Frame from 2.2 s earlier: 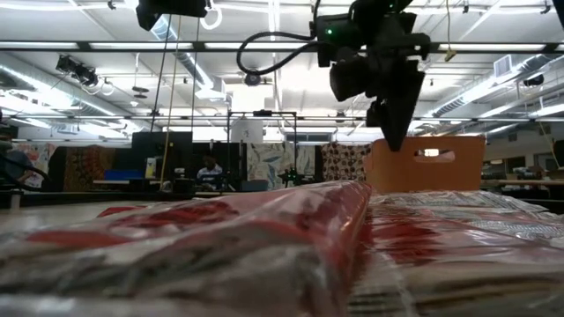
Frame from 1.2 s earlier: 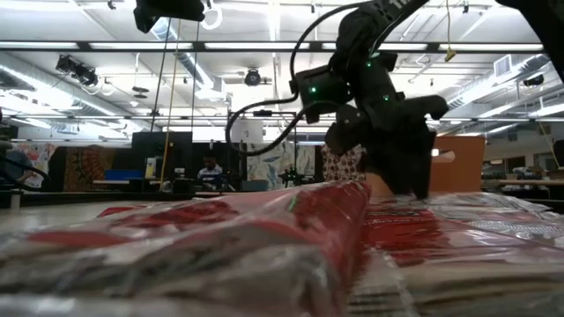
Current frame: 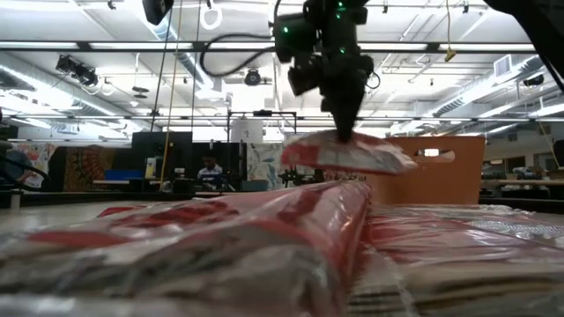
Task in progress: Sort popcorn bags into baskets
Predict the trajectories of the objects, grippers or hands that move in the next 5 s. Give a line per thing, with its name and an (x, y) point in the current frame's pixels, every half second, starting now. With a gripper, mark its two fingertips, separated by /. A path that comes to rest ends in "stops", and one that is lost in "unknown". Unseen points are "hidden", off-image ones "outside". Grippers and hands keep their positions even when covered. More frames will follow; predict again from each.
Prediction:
red popcorn bag: (348, 153) (328, 109) (359, 103) (396, 128) (428, 159) hidden hidden hidden hidden hidden hidden
robot's left gripper: outside outside (212, 4)/outside (211, 3)/outside (209, 7)/outside (209, 13)/(211, 6) (223, 48)/(225, 42) (213, 137)/(215, 130) (193, 143)/(185, 141) (209, 178)/(184, 184) (174, 191)/(149, 191)
robot's right gripper: (345, 139)/(344, 139) (329, 98)/(328, 98) (379, 90)/(379, 90) (404, 119)/(406, 119) (431, 145)/(436, 146) (404, 107)/(414, 110) (364, 61)/(370, 70) (348, 57)/(352, 69) (350, 48)/(356, 61) (356, 34)/(364, 48) (355, 34)/(363, 48)

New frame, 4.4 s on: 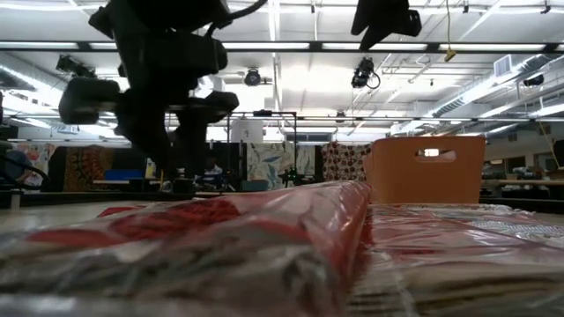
red popcorn bag: (181, 214) (181, 214) (181, 214) (178, 214) (167, 212) (167, 212) (167, 212) (167, 212) (167, 212) (174, 212) (176, 212)
robot's left gripper: (205, 175)/(182, 180) (192, 186)/(167, 190) (178, 209)/(156, 212) (166, 221)/(164, 222) (178, 177)/(178, 177) (186, 150)/(185, 147) (158, 185)/(166, 176) (140, 183)/(169, 164) (112, 194)/(146, 177) (135, 227)/(171, 207) (143, 227)/(161, 218)
robot's right gripper: (355, 35)/(363, 50) (355, 34)/(363, 48) (354, 36)/(362, 50) (354, 36)/(361, 50) (347, 32)/(354, 46) (341, 35)/(347, 47) (345, 59)/(345, 67) (346, 54)/(340, 64) (345, 48)/(339, 59) stops

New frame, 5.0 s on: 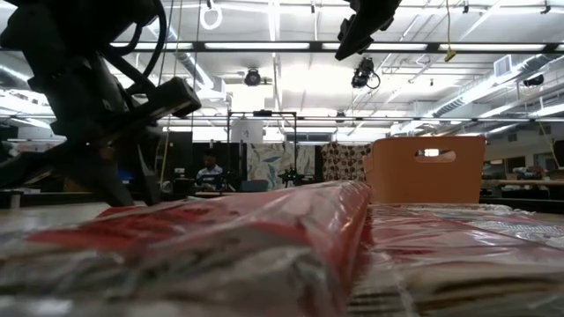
red popcorn bag: (176, 212) (183, 203) (197, 185) (215, 172) (232, 164) (249, 153) (262, 146) (271, 144) (316, 115) (375, 99) (402, 109)
red popcorn bag: (198, 253) (198, 254) (198, 256) (196, 257) (191, 257) stops
robot's left gripper: (143, 227)/(161, 218) (155, 202)/(156, 202) (172, 160)/(172, 160) (188, 145)/(189, 144) (211, 127)/(211, 127) (230, 108)/(230, 107) (234, 104)/(234, 103) (218, 108)/(230, 90) (219, 91)/(232, 72) (232, 79)/(244, 59) (233, 78)/(244, 58)
robot's right gripper: (344, 46)/(338, 57) (344, 40)/(335, 52) (315, 71)/(306, 85) (282, 90)/(271, 107) (274, 118)/(263, 134) (273, 118)/(262, 133) (278, 134)/(277, 135) (299, 121)/(298, 122) (335, 84)/(334, 84) (390, 81)/(390, 80) (415, 92)/(413, 93)

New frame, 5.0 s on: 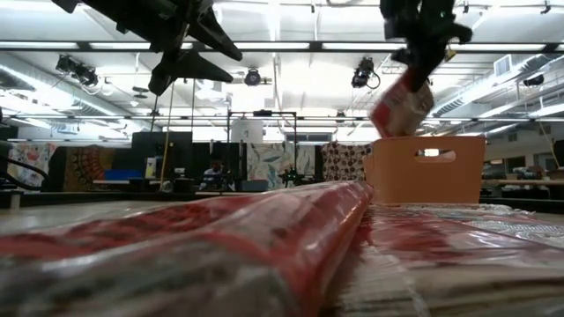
red popcorn bag: (402, 109) (429, 151) hidden hidden hidden hidden hidden hidden hidden hidden hidden
red popcorn bag: (188, 257) (188, 257) (188, 257) (188, 257) (188, 257) (188, 257) (188, 257) (188, 257) (188, 257) (182, 235) (178, 223)
red popcorn bag: (410, 262) (410, 262) (410, 262) (410, 262) (410, 262) (410, 262) (410, 262) (410, 262) (410, 262) (387, 259) (377, 254)
robot's left gripper: (233, 78)/(244, 58) (234, 76)/(245, 56) (235, 76)/(245, 55) (250, 39)/(256, 11) (261, 37)/(267, 4) (317, 33)/outside (300, 68)/(321, 30) (272, 83)/(296, 37) (267, 141)/(282, 75) (272, 228)/(301, 202) (250, 165)/(269, 148)
robot's right gripper: (415, 92)/(413, 93) (433, 133)/(429, 133) (419, 123)/(416, 120) (381, 79)/(380, 86) (368, 42)/(362, 55) (377, 25)/(365, 42) (400, 39)/(389, 58) (420, 41)/(409, 63) (451, 27)/(436, 56) (462, 14)/(446, 47) (454, 12)/(439, 45)

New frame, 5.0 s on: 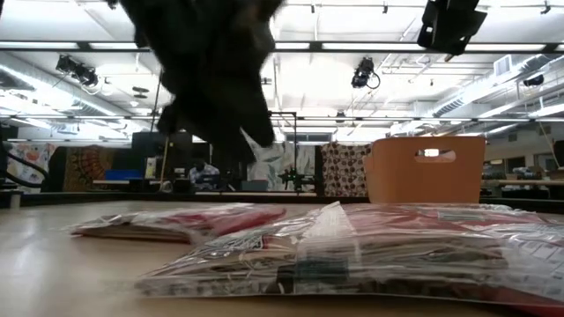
robot's left gripper: (250, 165)/(269, 148) (134, 177)/(121, 174) (114, 214)/(132, 196) (122, 159)/(142, 135) (133, 170)/(172, 136) (137, 191)/(177, 161) (135, 210)/(178, 178) (170, 185)/(203, 169) (199, 192)/(225, 183) (198, 224)/(222, 218) (200, 225)/(201, 224)
robot's right gripper: (454, 12)/(439, 45) (438, 16)/(426, 46) (439, 14)/(426, 45) (437, 12)/(422, 43) (420, 6)/(408, 37) (420, 6)/(408, 37) (419, 7)/(407, 38) (415, 7)/(403, 37) outside/(404, 31) outside/(400, 27) outside/(400, 27)

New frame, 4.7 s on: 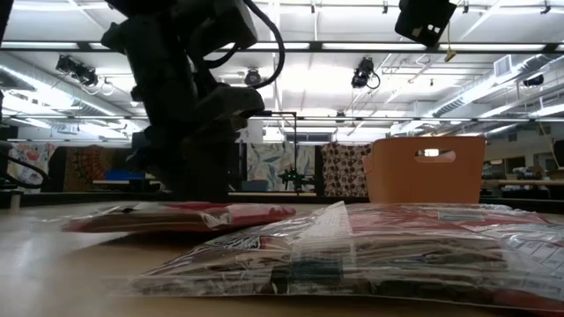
red popcorn bag: (176, 217) (170, 222) (164, 226) (171, 228) (194, 226) (201, 220) (215, 213) (260, 185) (314, 146) (360, 114) (407, 114)
robot's left gripper: (196, 229)/(213, 225) (214, 195)/(215, 194) (107, 172)/(108, 170) (104, 251)/(105, 251) (131, 248)/(132, 247) (158, 236)/(159, 235) (159, 223)/(160, 222) (207, 78)/(208, 76) outside outside outside
robot's right gripper: outside/(400, 27) (404, 3)/(393, 33) (358, 88)/(348, 112) (312, 170)/(310, 188) (274, 166)/(276, 188) (275, 172)/(277, 185) (286, 189)/(286, 190) (298, 136)/(298, 136) (343, 103)/(343, 103) (386, 83)/(386, 83) (420, 82)/(420, 82)

